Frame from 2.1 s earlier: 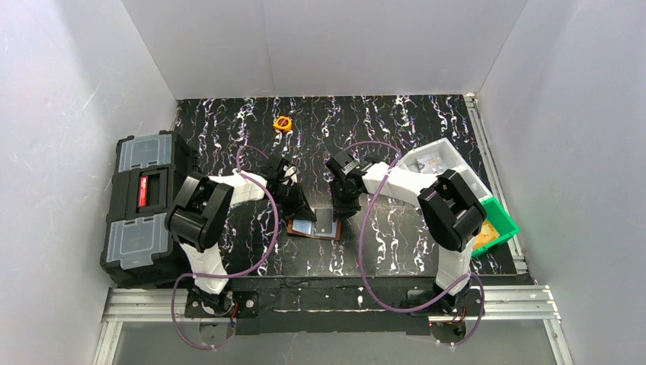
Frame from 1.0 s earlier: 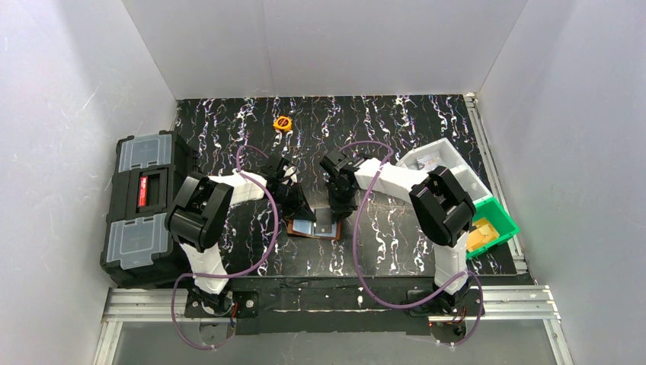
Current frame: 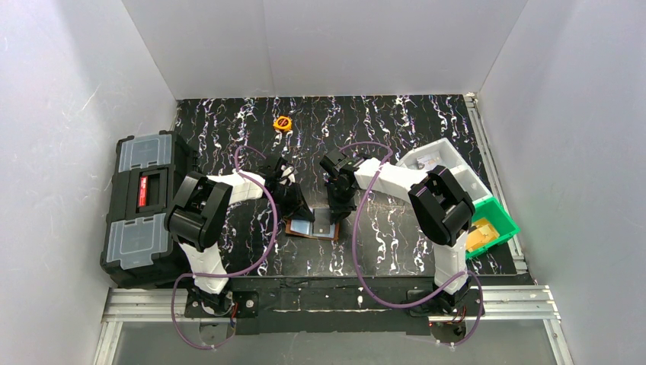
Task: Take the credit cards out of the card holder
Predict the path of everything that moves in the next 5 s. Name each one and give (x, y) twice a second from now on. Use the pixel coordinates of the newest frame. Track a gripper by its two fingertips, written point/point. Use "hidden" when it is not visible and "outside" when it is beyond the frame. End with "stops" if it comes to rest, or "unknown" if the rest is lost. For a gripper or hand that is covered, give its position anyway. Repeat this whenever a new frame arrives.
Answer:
black credit card: (322, 221) (322, 221) (322, 221) (320, 221) (320, 221) (320, 221) (307, 219) (301, 209) (311, 188) (319, 172) (322, 175)
robot's left gripper: (313, 219)/(314, 219) (313, 217)/(313, 217) (312, 217)/(312, 217) (309, 217)/(310, 217) (310, 216)/(312, 214) (313, 216)/(313, 216) (300, 209)/(300, 209) (296, 197)/(296, 197) (308, 174)/(308, 174) (314, 164)/(314, 164) (310, 178)/(318, 165)
robot's right gripper: (332, 223)/(335, 223) (332, 223)/(334, 223) (332, 223)/(334, 223) (332, 223)/(334, 223) (332, 223)/(334, 223) (332, 223)/(334, 223) (331, 224)/(333, 224) (329, 221)/(345, 221) (322, 183)/(340, 192) (319, 177)/(324, 182) (325, 180)/(325, 180)

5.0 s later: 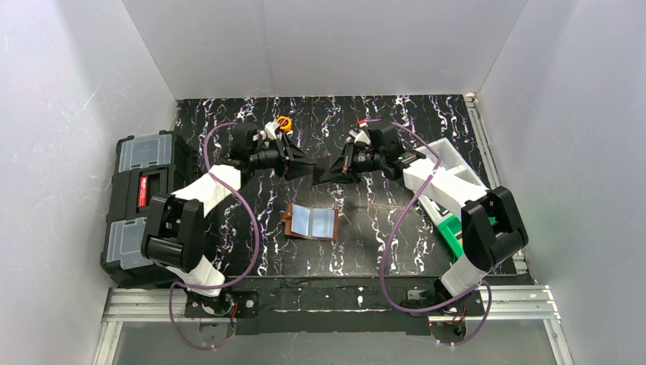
black credit card: (321, 174) (346, 179) (418, 190) (444, 199) (451, 200) (451, 200) (451, 200) (451, 200) (451, 200) hidden hidden
robot's left gripper: (313, 170)/(316, 165) (304, 182)/(321, 169) (308, 195)/(329, 186) (308, 196)/(328, 188) (310, 200)/(331, 193) (317, 215)/(332, 213) (317, 226)/(328, 227) (317, 226)/(324, 228) stops
robot's right gripper: (321, 179)/(321, 179) (345, 187)/(345, 187) (421, 199)/(421, 199) (450, 203)/(450, 203) (436, 187)/(459, 204) (403, 177)/(429, 193) (381, 186)/(406, 199) (372, 190)/(398, 201) (360, 196)/(382, 206) (333, 206)/(346, 213) (325, 213)/(334, 217)

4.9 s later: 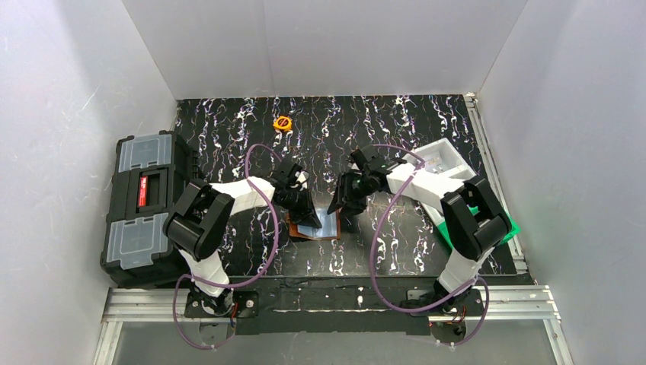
robot's left gripper: (321, 226)/(321, 226) (321, 225)/(321, 225) (320, 225)/(321, 225) (310, 221)/(312, 220) (303, 226)/(303, 226) (304, 225)/(304, 225) (304, 225)/(304, 225) (301, 217)/(301, 217) (291, 216)/(291, 216) (294, 217)/(294, 217) (308, 209)/(308, 209)
robot's right gripper: (328, 212)/(338, 216) (325, 215)/(332, 218) (327, 217)/(327, 217) (329, 217)/(329, 217) (330, 212)/(330, 212) (325, 212)/(331, 214) (316, 210)/(324, 212) (306, 213)/(315, 215) (288, 212)/(306, 216) (288, 218)/(307, 222) (307, 200)/(326, 207)

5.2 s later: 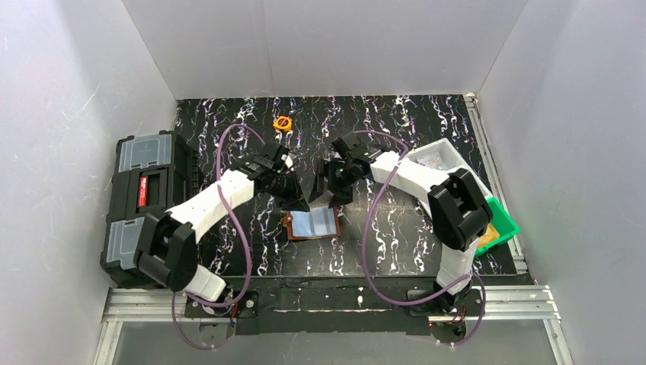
robot's left gripper: (309, 209)/(309, 209) (313, 217)/(313, 217) (312, 220)/(312, 220) (312, 220)/(312, 220) (313, 215)/(315, 214) (317, 208)/(324, 208) (315, 220)/(327, 221) (317, 220)/(320, 220) stops
robot's right gripper: (309, 201)/(328, 207) (327, 215)/(330, 216) (327, 221)/(328, 222) (319, 224)/(320, 225) (318, 222)/(321, 223) (338, 206)/(344, 208) (346, 210)/(352, 212) (345, 210)/(351, 212) (332, 215)/(338, 217) (325, 209)/(330, 211) (325, 206)/(331, 207)

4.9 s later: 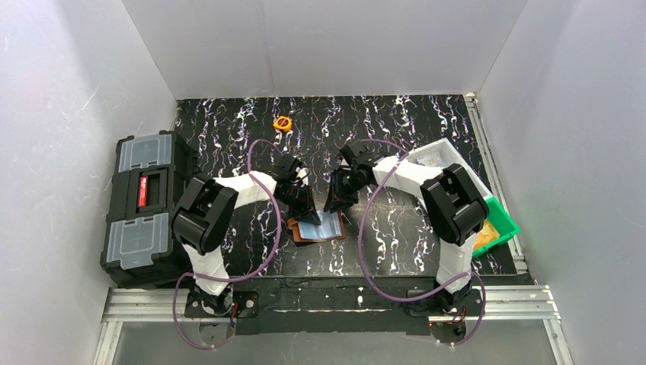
robot's left gripper: (320, 223)/(320, 223) (320, 223)/(320, 223) (320, 224)/(320, 224) (320, 223)/(320, 223) (317, 218)/(321, 217) (300, 215)/(300, 215) (294, 222)/(294, 222) (294, 211)/(294, 211) (306, 212)/(306, 212) (311, 214)/(311, 214) (315, 216)/(315, 215)
robot's right gripper: (324, 209)/(330, 211) (326, 205)/(332, 207) (325, 206)/(331, 208) (325, 211)/(330, 213) (329, 215)/(329, 215) (322, 210)/(322, 210) (305, 208)/(308, 209) (296, 206)/(313, 213) (292, 204)/(312, 213) (299, 197)/(319, 208) (322, 195)/(338, 204)

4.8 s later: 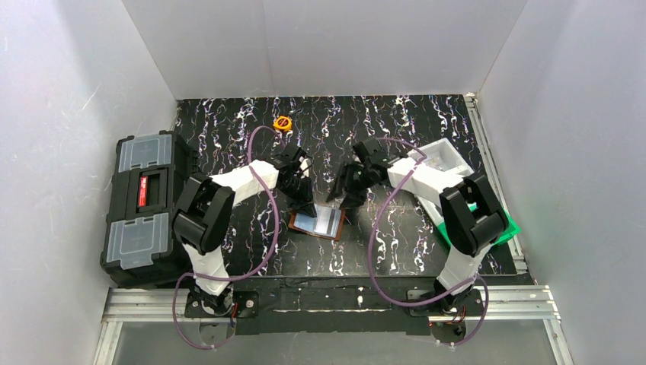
robot's right gripper: (326, 200)/(339, 207) (336, 221)/(341, 223) (336, 220)/(339, 221) (337, 219)/(339, 220) (337, 219)/(338, 220) (336, 219)/(337, 219) (336, 219)/(337, 219) (332, 215)/(343, 218) (325, 216)/(336, 217) (329, 218)/(333, 218) (330, 218)/(333, 218)

